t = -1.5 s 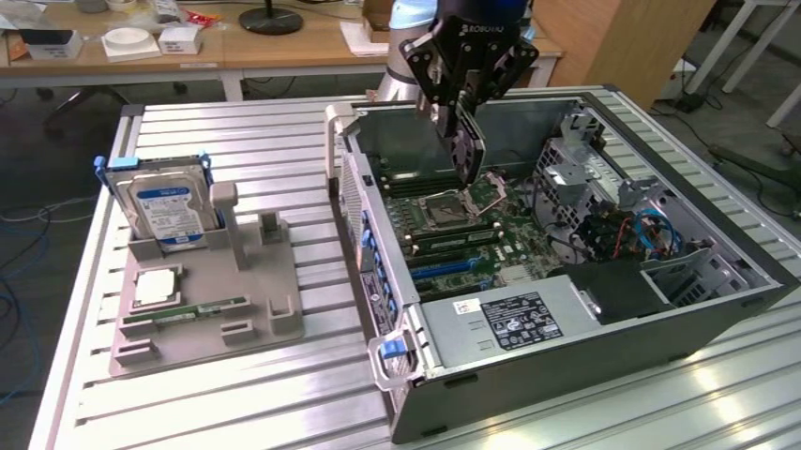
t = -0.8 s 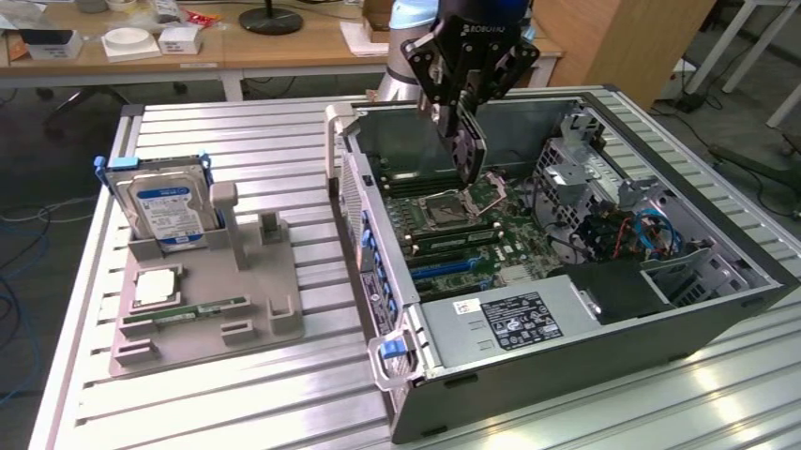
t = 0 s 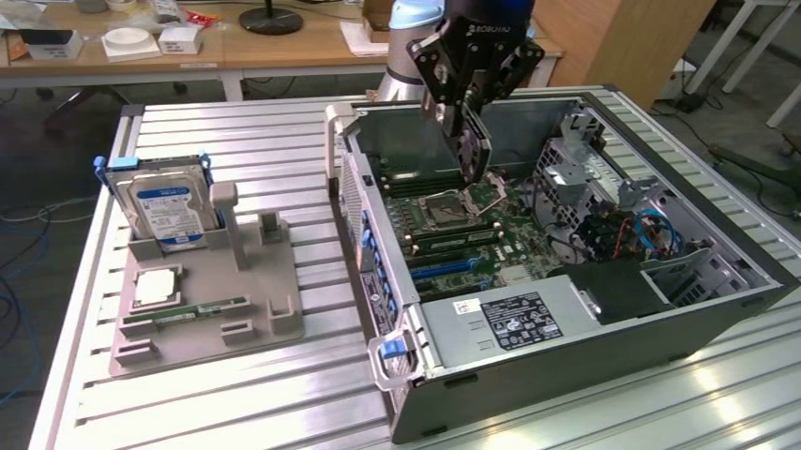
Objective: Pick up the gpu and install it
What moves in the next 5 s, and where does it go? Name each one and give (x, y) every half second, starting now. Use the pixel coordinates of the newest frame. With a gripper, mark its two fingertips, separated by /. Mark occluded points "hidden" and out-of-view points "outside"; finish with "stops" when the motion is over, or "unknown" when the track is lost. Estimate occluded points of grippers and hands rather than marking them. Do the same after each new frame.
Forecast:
graphics card: (462, 130) (466, 129) (470, 129) (473, 128) (477, 128) (483, 127) (488, 127) (490, 127) stops
gripper: (465, 133)/(451, 134) (467, 133)/(453, 134) (471, 132)/(457, 134) (475, 132)/(461, 134) (480, 132)/(466, 133) (485, 131)/(471, 133) (489, 131)/(475, 133) (492, 131)/(478, 133) stops

